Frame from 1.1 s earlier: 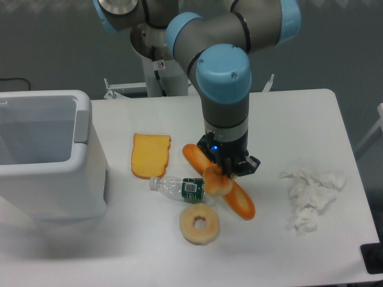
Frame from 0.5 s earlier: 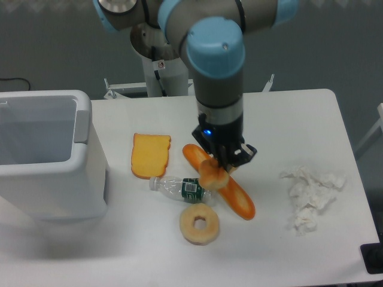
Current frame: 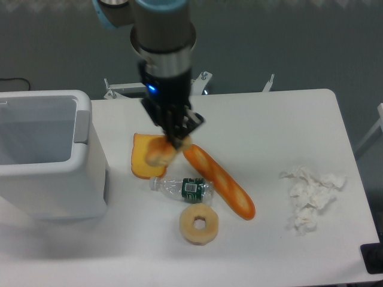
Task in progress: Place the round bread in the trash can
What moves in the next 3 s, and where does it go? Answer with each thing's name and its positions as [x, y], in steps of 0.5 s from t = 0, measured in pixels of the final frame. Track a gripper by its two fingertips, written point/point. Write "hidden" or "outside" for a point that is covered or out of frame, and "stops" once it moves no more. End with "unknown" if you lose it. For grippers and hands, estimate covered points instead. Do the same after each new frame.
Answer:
round bread: [166, 149] [101, 133] [48, 131] [30, 134] hidden hidden hidden
gripper: [173, 149]/[173, 149] [108, 128]/[108, 128] [55, 127]/[55, 127] [45, 134]/[24, 110] [54, 133]/[30, 108] [133, 137]/[103, 120] [199, 123]/[165, 109]

